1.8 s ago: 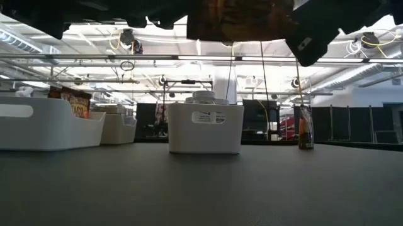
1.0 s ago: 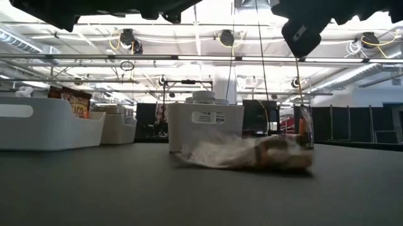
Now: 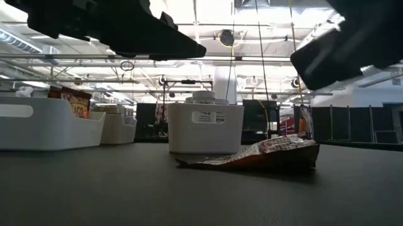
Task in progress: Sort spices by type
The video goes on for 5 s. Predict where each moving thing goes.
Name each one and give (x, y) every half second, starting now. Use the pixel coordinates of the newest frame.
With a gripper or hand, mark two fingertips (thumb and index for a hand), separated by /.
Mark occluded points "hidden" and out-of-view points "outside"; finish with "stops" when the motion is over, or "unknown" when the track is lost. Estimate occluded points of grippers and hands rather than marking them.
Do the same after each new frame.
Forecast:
orange-brown seasoning packet: (253, 155) (253, 155) (253, 155) (253, 154) (256, 99) (258, 45) hidden hidden (220, 18) (152, 24) (59, 53)
left gripper: (206, 49)/(203, 56) (209, 51)/(206, 57) (207, 56)/(203, 62) (206, 58)/(202, 63) (211, 43)/(207, 49) (227, 17)/(222, 24) (243, 1)/(239, 8) (245, 0)/(240, 4) (221, 6)/(217, 13) (144, 12)/(140, 18) (57, 38)/(58, 38)
right gripper: (292, 60)/(327, 41) (253, 104)/(322, 102) (254, 129)/(305, 150) (265, 142)/(291, 163) (279, 89)/(289, 101) (280, 21)/(285, 26) (269, 0)/(276, 0) (266, 0)/(272, 0) (267, 15)/(286, 14) (272, 32)/(285, 34) (275, 38)/(279, 43)

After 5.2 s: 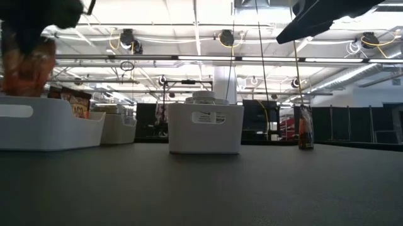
orange-brown seasoning packet: (28, 70) (26, 92) (31, 105) (38, 112) (52, 114) (59, 114) stops
taco seasoning packet: (75, 112) (75, 112) (75, 112) (77, 112) (87, 112) (93, 112) (93, 113) (89, 117) (85, 115) (96, 74) (118, 22)
dark red seasoning packet: (61, 111) (61, 111) (61, 111) (63, 111) (69, 112) hidden hidden hidden hidden (91, 114) (91, 114)
left gripper: (26, 54)/(30, 51) (23, 79)/(27, 76) (29, 92)/(32, 90) (34, 94)/(41, 93) (49, 94)/(58, 94) (65, 105)/(73, 102) (76, 117)/(84, 111) (75, 119)/(87, 119) (74, 116)/(81, 115) (87, 67)/(92, 65) (108, 8)/(113, 6)
right gripper: (276, 39)/(280, 44) (278, 39)/(281, 43) (278, 39)/(281, 43) (278, 39)/(281, 43) (278, 39)/(281, 43) (278, 39)/(281, 44) (278, 39)/(281, 44) (278, 40)/(281, 45) (278, 40)/(281, 44) (271, 37)/(274, 42) (261, 33)/(263, 39)

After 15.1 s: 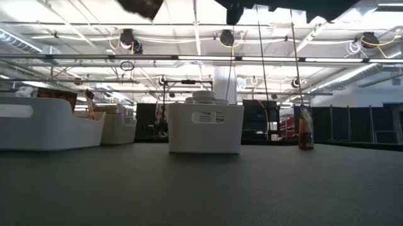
taco seasoning packet: (140, 2) (160, 1) (179, 0) (181, 0) (181, 0) (179, 0) hidden hidden (182, 0) stops

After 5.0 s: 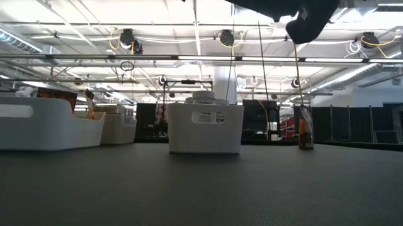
taco seasoning packet: (183, 0) (181, 0) (180, 0) (180, 0) (180, 0) (180, 0) (180, 0) (179, 0) (175, 0) stops
gray cloth: hidden hidden hidden hidden hidden (367, 119) (358, 119) (347, 128) hidden hidden hidden
right gripper: outside (295, 119)/(327, 119) (358, 154)/(387, 150) (372, 163)/(397, 161) (344, 122)/(374, 118) (309, 70)/(348, 64) (276, 51)/(309, 51) (317, 106)/(353, 110) (367, 154)/(399, 156) (377, 163)/(402, 163) (377, 164)/(402, 163)
human hand: outside outside outside outside outside (372, 86)/(370, 83) (356, 95)/(354, 92) outside outside outside outside

